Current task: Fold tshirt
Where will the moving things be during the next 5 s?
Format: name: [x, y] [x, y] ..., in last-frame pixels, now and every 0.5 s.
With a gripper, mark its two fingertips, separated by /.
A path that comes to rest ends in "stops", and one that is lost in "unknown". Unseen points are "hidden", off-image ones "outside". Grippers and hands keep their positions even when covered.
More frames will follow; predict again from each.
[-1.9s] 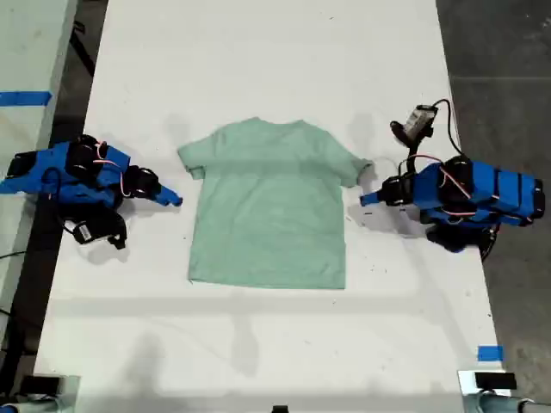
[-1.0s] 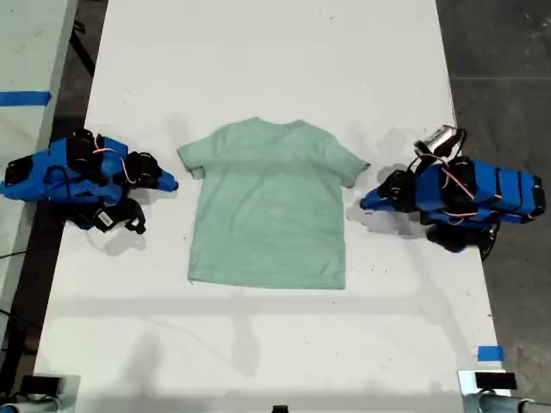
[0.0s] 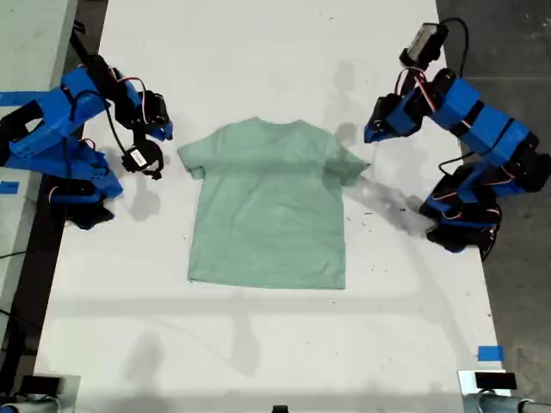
mint green t-shirt: [270, 205] [270, 205] [270, 205] [272, 205] [279, 204] [286, 203] [276, 205] stops
left gripper: [171, 137]/[167, 139] [170, 128]/[166, 131] [171, 131]/[167, 133] [171, 131]/[167, 134] [172, 132]/[168, 135] [173, 134]/[169, 136] [174, 135]/[169, 137] [174, 135]/[170, 138] [188, 134]/[176, 136] [211, 132]/[186, 133] [231, 133]/[198, 135]
right gripper: [364, 139]/[368, 143] [367, 124]/[370, 127] [342, 141]/[373, 148] [344, 163]/[365, 168] [355, 165]/[358, 168] [358, 151]/[362, 154] [302, 157]/[306, 160] [271, 161]/[293, 170] [280, 158]/[309, 169] [311, 151]/[337, 159] [336, 145]/[359, 151]

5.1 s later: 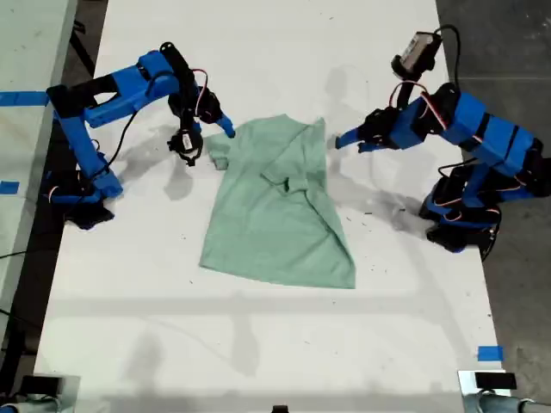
mint green t-shirt: [275, 206] [275, 206] [265, 198] [257, 191] [258, 192] [261, 193] [263, 194] [263, 194] [263, 194] [267, 195] [275, 195]
left gripper: [232, 136]/[201, 139] [232, 147]/[207, 145] [214, 144]/[210, 145] [209, 126]/[205, 128] [229, 128]/[216, 130] [255, 134]/[232, 136] [256, 151]/[227, 149] [231, 182]/[201, 174] [225, 202]/[195, 193] stops
right gripper: [336, 145]/[359, 151] [343, 146]/[366, 153] [347, 148]/[368, 154] [348, 149]/[369, 155] [349, 150]/[370, 156] [349, 152]/[370, 158] [345, 159]/[366, 164] [332, 182]/[354, 183] [319, 213]/[342, 209] [322, 225]/[339, 222] [337, 224]/[341, 225]

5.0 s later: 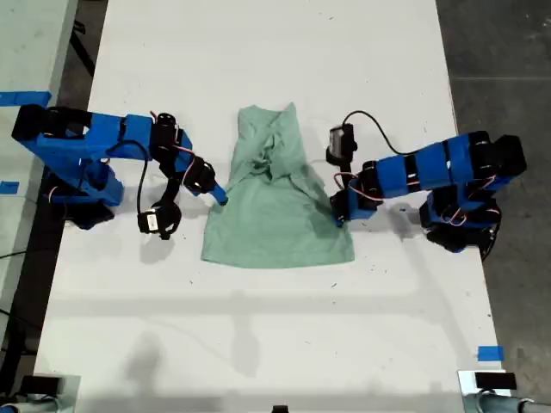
mint green t-shirt: [275, 195] [267, 194] [263, 192] [263, 192] [264, 192] [263, 192] [257, 192] [254, 193] [257, 193] [263, 194] [263, 194]
left gripper: [225, 203]/[195, 194] [225, 203]/[195, 194] [225, 203]/[195, 194] [227, 210]/[199, 202] [230, 216]/[202, 209] [229, 220]/[205, 214] [216, 213]/[204, 211] [213, 204]/[208, 204] [241, 210]/[237, 210] [257, 219]/[252, 219] [241, 212]/[226, 209]
right gripper: [337, 224]/[341, 225] [301, 221]/[306, 223] [287, 229]/[291, 230] [283, 223]/[299, 224] [279, 218]/[306, 218] [276, 214]/[313, 214] [279, 216]/[315, 215] [281, 217]/[316, 216] [281, 217]/[316, 216] [283, 217]/[318, 217] [286, 219]/[320, 218]

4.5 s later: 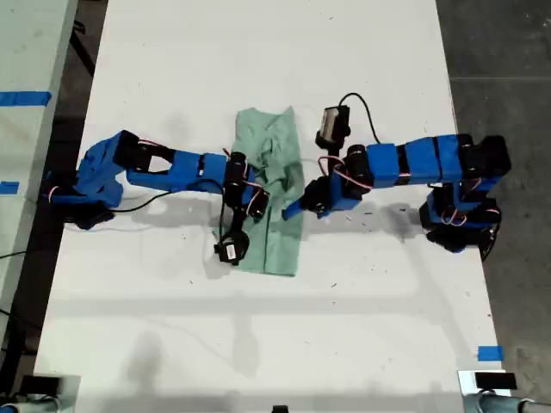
mint green t-shirt: [263, 194] [263, 194] [263, 194] [263, 194] [261, 194] [260, 194] [259, 194] [261, 198] [262, 222] [266, 191] [263, 159]
left gripper: [257, 219]/[252, 219] [241, 212]/[226, 209] [225, 205]/[201, 199] [208, 198]/[175, 189] [218, 213]/[193, 206] [227, 227]/[210, 223] [235, 240]/[227, 237] [241, 242]/[236, 241] [244, 256]/[239, 258] [251, 201]/[247, 203] [250, 146]/[240, 147]
right gripper: [283, 217]/[318, 217] [286, 219]/[320, 218] [288, 220]/[322, 220] [290, 222]/[325, 221] [281, 234]/[313, 232] [272, 247]/[301, 244] [269, 256]/[291, 253] [285, 256]/[291, 256] [290, 274]/[294, 276] [285, 209]/[289, 212] [291, 153]/[301, 155]

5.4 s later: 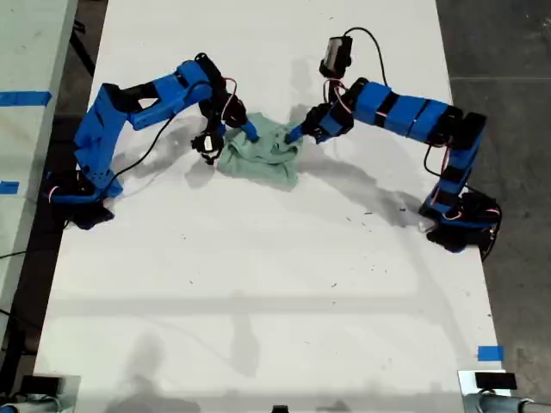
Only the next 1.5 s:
left gripper: [256, 140]/[223, 136] [243, 116]/[211, 111] [203, 153]/[186, 154] [170, 183]/[165, 188]
right gripper: [286, 141]/[316, 143] [319, 130]/[349, 136] [338, 167]/[357, 174] [353, 197]/[363, 204]

